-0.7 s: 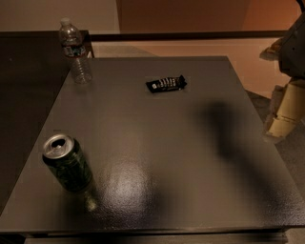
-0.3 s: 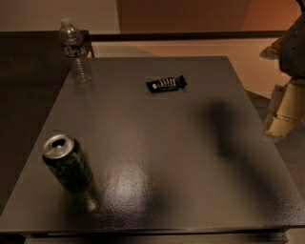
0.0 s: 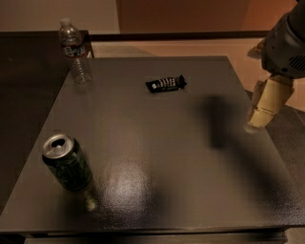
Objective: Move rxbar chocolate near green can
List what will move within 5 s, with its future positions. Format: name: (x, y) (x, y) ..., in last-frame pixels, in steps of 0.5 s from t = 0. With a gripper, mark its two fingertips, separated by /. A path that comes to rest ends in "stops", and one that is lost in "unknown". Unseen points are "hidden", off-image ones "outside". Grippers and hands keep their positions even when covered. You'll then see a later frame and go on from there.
robot gripper with beige fingers: (251, 130)/(249, 54) (225, 112)/(233, 49) (203, 98)/(218, 47) (192, 97)/(209, 54) (184, 99)/(201, 59) (177, 102)/(193, 64) (172, 101)/(184, 71) (172, 97)/(181, 72) (172, 92)/(179, 74) (173, 87)/(177, 76) (174, 84)/(177, 76)

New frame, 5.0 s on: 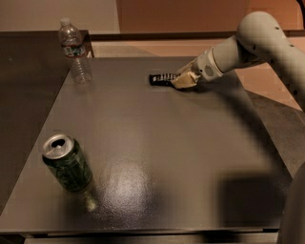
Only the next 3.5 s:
black chocolate rxbar: (168, 80) (160, 93) (154, 104) (146, 118) (132, 140) (123, 151) (115, 163) (117, 166)
robot gripper with beige fingers: (174, 84)/(177, 76) (168, 87)/(168, 79) (163, 93)/(161, 86) (154, 104)/(152, 97) (139, 123)/(136, 116) (130, 133)/(126, 126) (120, 143)/(117, 136) (120, 152)/(117, 132)

